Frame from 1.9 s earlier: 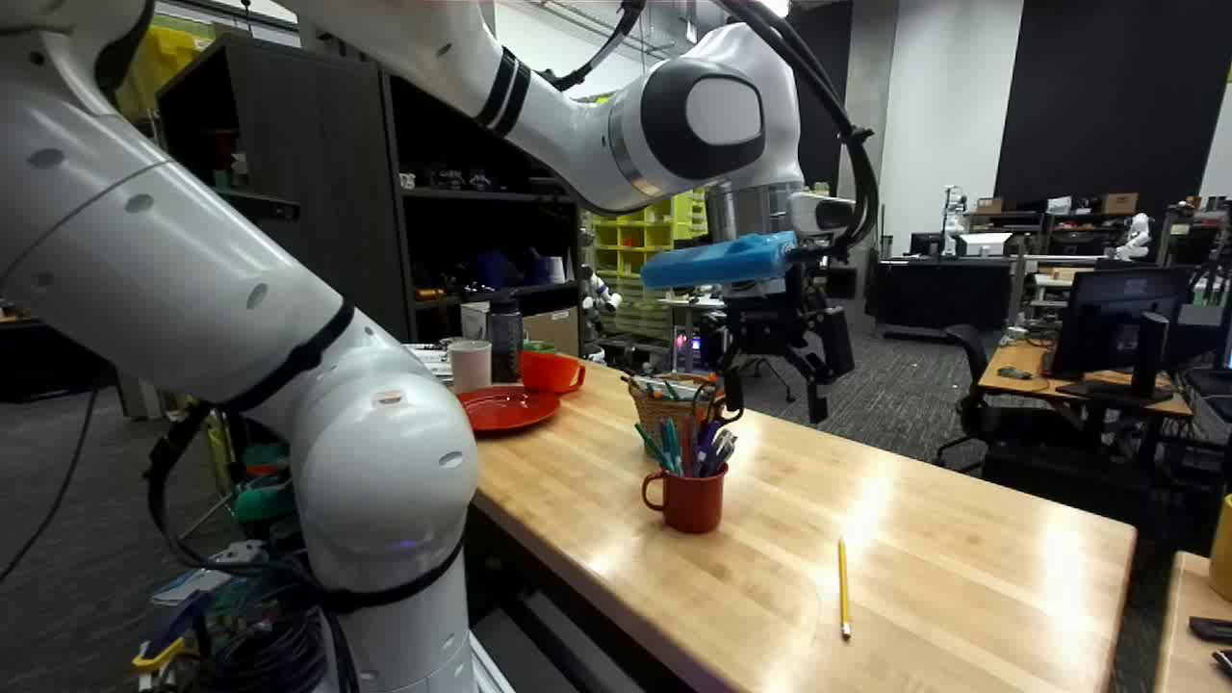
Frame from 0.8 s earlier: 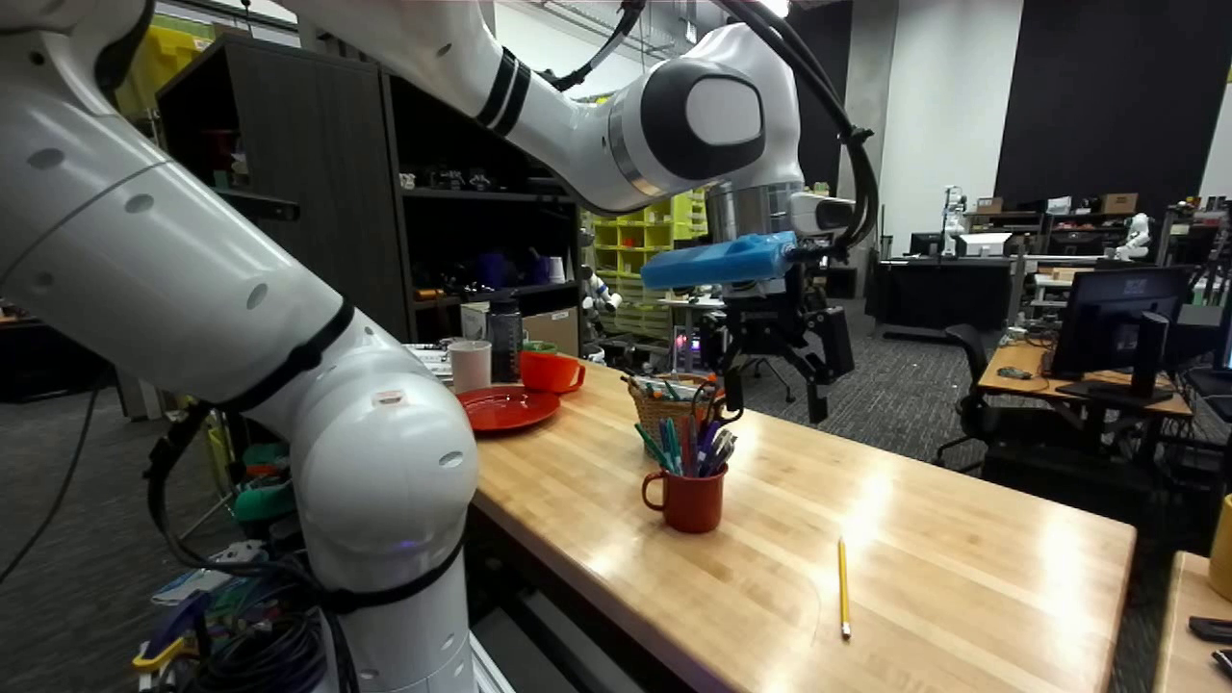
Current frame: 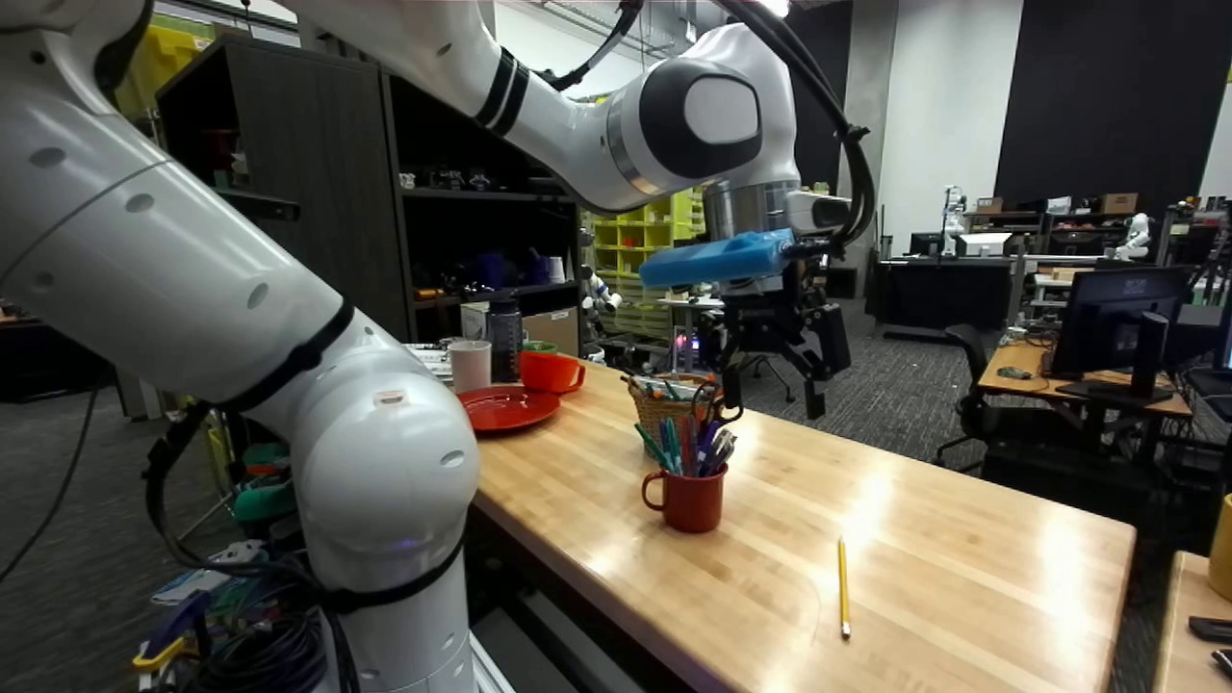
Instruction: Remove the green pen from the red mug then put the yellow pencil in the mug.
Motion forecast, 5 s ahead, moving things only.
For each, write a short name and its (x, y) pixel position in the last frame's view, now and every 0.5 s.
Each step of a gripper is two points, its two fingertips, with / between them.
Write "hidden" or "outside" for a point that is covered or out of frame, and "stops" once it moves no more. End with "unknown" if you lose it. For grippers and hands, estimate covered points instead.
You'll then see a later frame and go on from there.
gripper: (814, 422)/(737, 411) (779, 382)/(708, 376) (720, 374)/(658, 366) (697, 390)/(636, 382) (663, 402)/(605, 388) (656, 420)/(599, 403) (660, 429)/(603, 414) (659, 428)/(602, 413) (661, 429)/(605, 415) (663, 438)/(609, 424) (650, 443)/(626, 437)

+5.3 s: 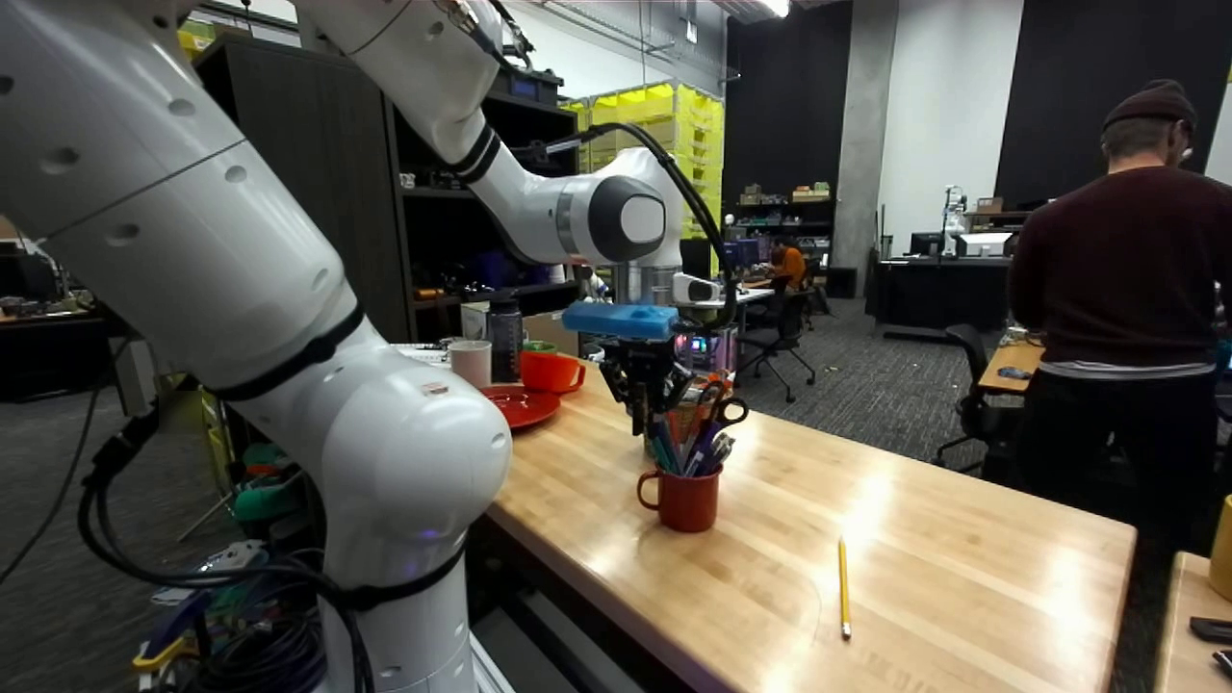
green pen: (672, 466) (676, 466) (687, 447) (701, 402) (730, 401) (745, 445) (740, 500) (735, 541) (724, 552) (714, 554) (714, 554)
gripper: (651, 439)/(639, 436) (676, 426)/(670, 425) (685, 400)/(679, 399) (690, 348)/(684, 348) (729, 338)/(722, 339) (745, 396)/(738, 396) (747, 448)/(740, 448) (740, 478)/(733, 477) (747, 477)/(716, 471) (763, 460)/(703, 449) (768, 457)/(704, 445)

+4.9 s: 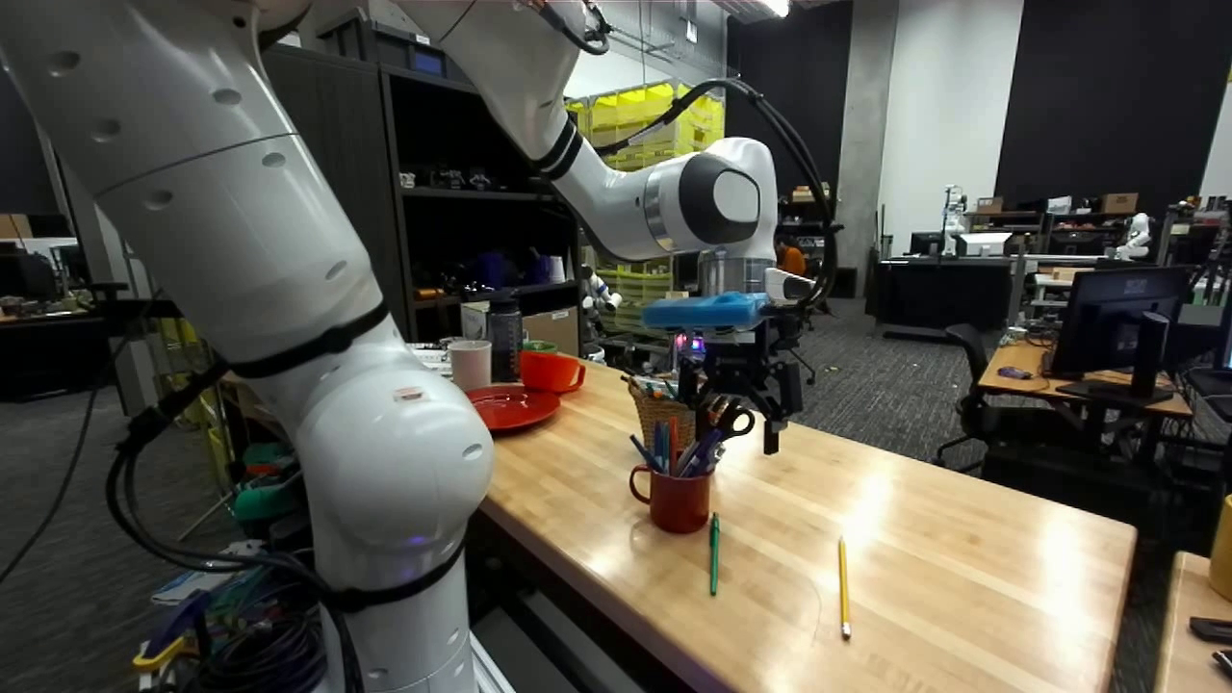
gripper: (768, 456)/(704, 444) (772, 456)/(706, 445) (812, 449)/(735, 437) (827, 466)/(752, 449) (839, 479)/(765, 461) (838, 478)/(764, 461) (851, 495)/(779, 480) (898, 510)/(823, 495) (914, 532)/(835, 513) (916, 541)/(836, 519) (909, 546)/(831, 522)

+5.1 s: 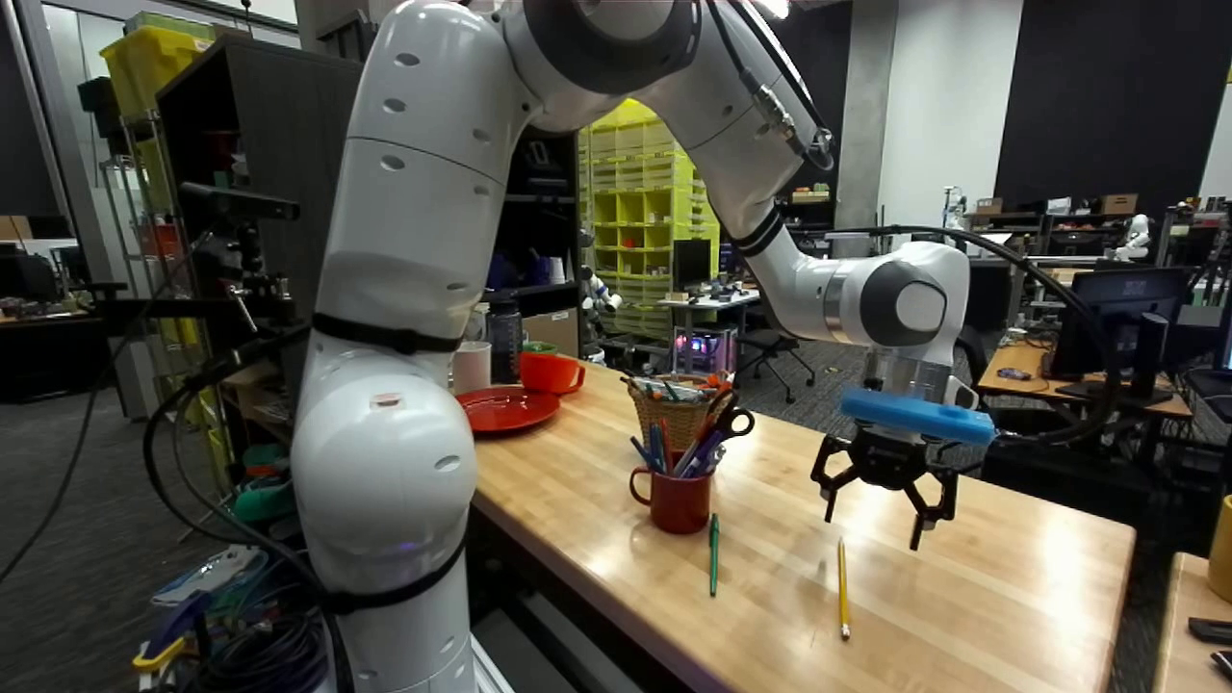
yellow pencil: (843, 587) (843, 587) (843, 587) (843, 587) (849, 588) (857, 589) (858, 576) (854, 538) (850, 532) (836, 522) (809, 475)
gripper: (908, 547)/(830, 522) (900, 556)/(824, 527) (902, 562)/(826, 536) (902, 563)/(826, 540) (902, 562)/(846, 547) (870, 552)/(861, 550) (869, 549)/(863, 547) (860, 505)/(853, 504) (856, 504)/(849, 503) (850, 499)/(844, 497) (807, 438)/(802, 437)

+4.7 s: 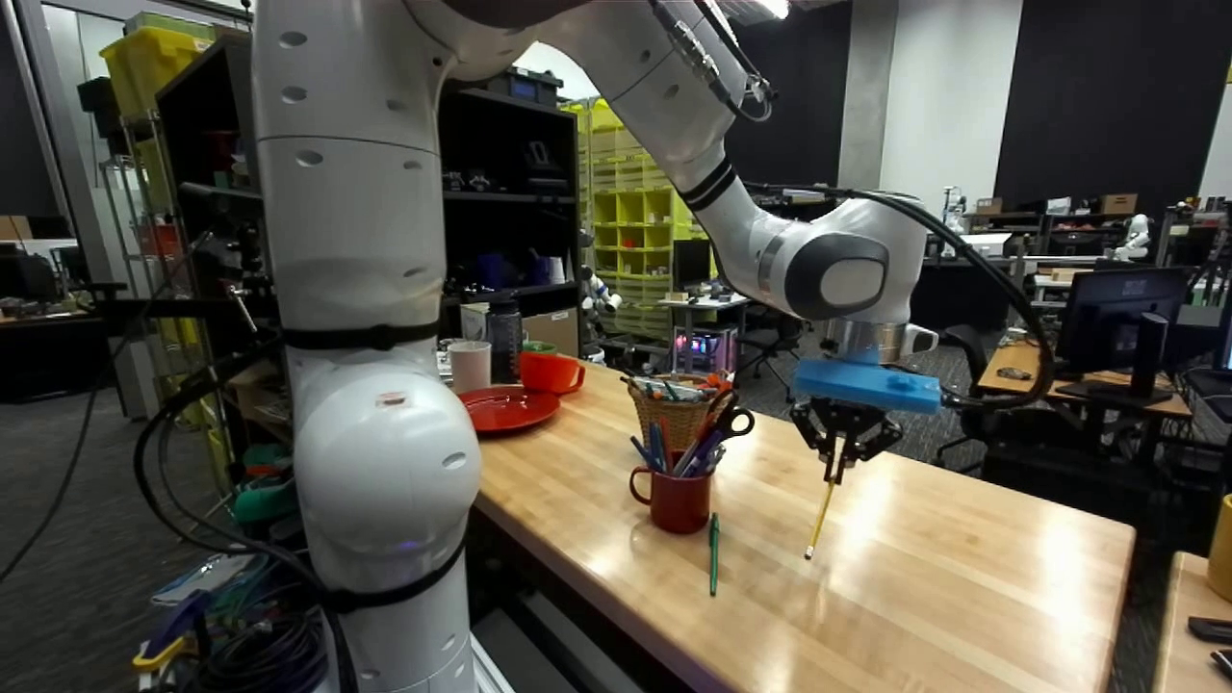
yellow pencil: (822, 514) (802, 456) (798, 397) (795, 337) (765, 334) (743, 337) (721, 363) (703, 387) (692, 403) (683, 417) (678, 432)
gripper: (835, 483)/(829, 481) (810, 415)/(805, 414) (808, 340)/(803, 340) (798, 287)/(793, 287) (771, 283)/(766, 283) (757, 280)/(752, 280) (742, 294)/(737, 294) (734, 322)/(729, 320) (730, 331)/(725, 329) (722, 349)/(718, 347) (712, 367)/(707, 365)

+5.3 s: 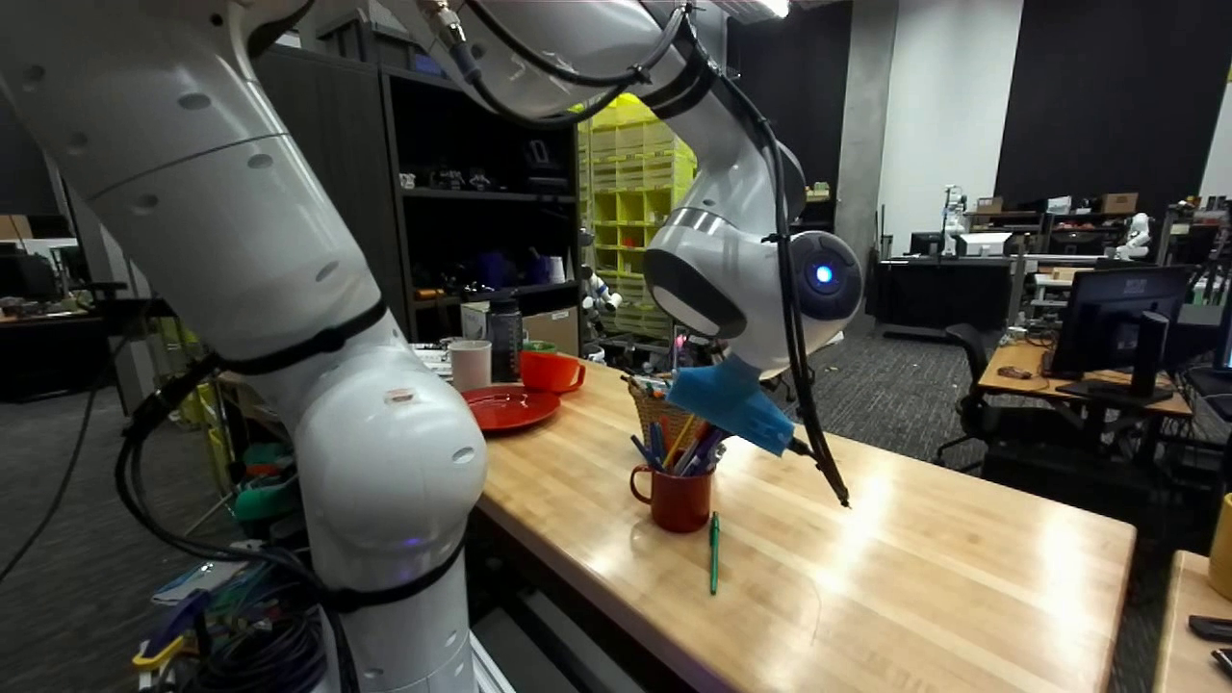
red mug with stationery: (676, 500) (676, 497) (685, 495) (688, 493) (692, 491) stops
gripper: (715, 380)/(711, 377) (722, 393)/(718, 390) (724, 396)/(720, 394) (723, 389)/(719, 386) (739, 395)/(711, 381) (744, 390)/(692, 365) (734, 351)/(678, 333) (769, 328)/(708, 325) (772, 326)/(713, 335) (807, 317)/(745, 333) (797, 329)/(734, 343)

